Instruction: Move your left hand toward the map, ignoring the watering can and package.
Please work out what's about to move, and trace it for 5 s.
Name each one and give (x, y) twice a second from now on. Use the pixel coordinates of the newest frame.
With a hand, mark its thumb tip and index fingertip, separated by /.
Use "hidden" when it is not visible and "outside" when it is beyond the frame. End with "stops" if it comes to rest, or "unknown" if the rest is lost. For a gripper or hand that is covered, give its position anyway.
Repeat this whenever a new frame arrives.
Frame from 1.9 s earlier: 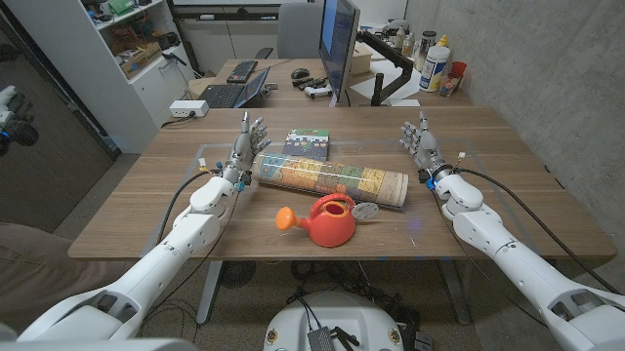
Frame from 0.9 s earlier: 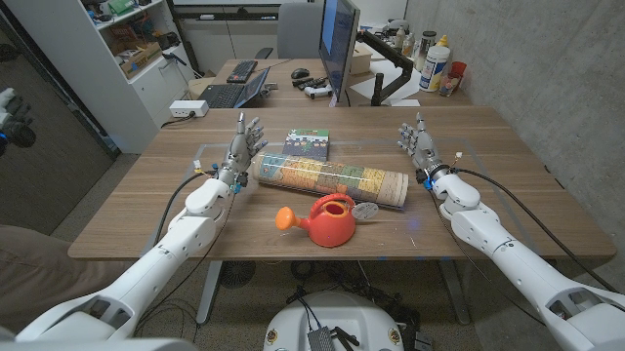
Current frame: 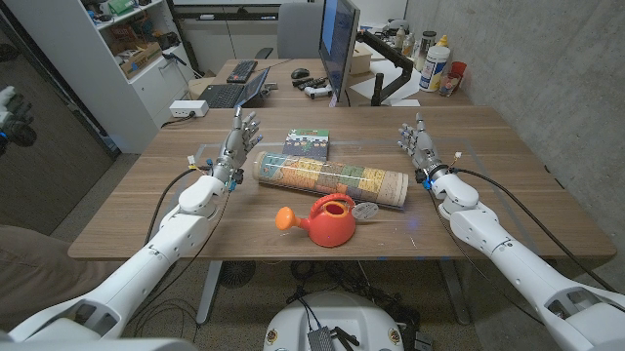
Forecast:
left robot hand: (239, 105)/(255, 112) (242, 101)/(256, 107) (248, 99)/(260, 104) (260, 95)/(268, 99) (274, 95)/(273, 95) (286, 100)/(283, 95) (296, 104)/(292, 97) (303, 108)/(296, 95) (310, 113)/(303, 97) (318, 117)/(309, 100) (323, 122)/(315, 104)
right robot hand: (419, 113)/(403, 124) (420, 112)/(404, 123) (421, 112)/(405, 123) (421, 111)/(405, 122) (421, 110)/(406, 121) (422, 110)/(407, 121) (424, 111)/(408, 122) (426, 111)/(410, 122) (428, 110)/(413, 121) stops

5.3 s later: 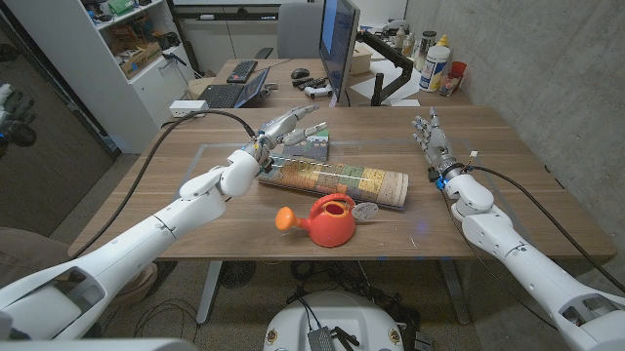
left robot hand: (326, 125)/(318, 107) (328, 130)/(321, 110) (331, 135)/(326, 114) (334, 138)/(329, 117) (337, 142)/(332, 121) (341, 145)/(336, 124) (347, 149)/(342, 126) (349, 153)/(345, 130) (352, 157)/(348, 133) (354, 160)/(350, 136) (356, 163)/(352, 138)

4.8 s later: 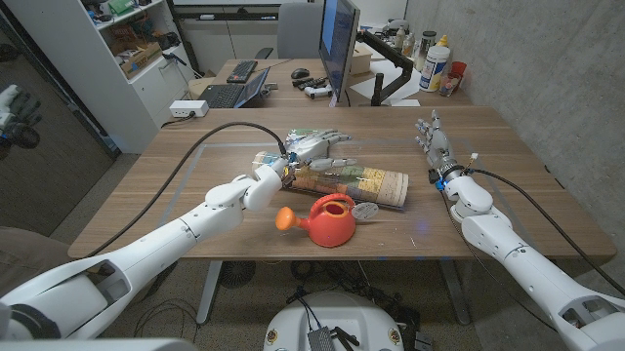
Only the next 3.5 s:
left robot hand: (355, 162)/(352, 137) (357, 165)/(352, 140) (358, 169)/(355, 144) (350, 171)/(357, 146) (349, 172)/(357, 147) (350, 173)/(358, 148) stops

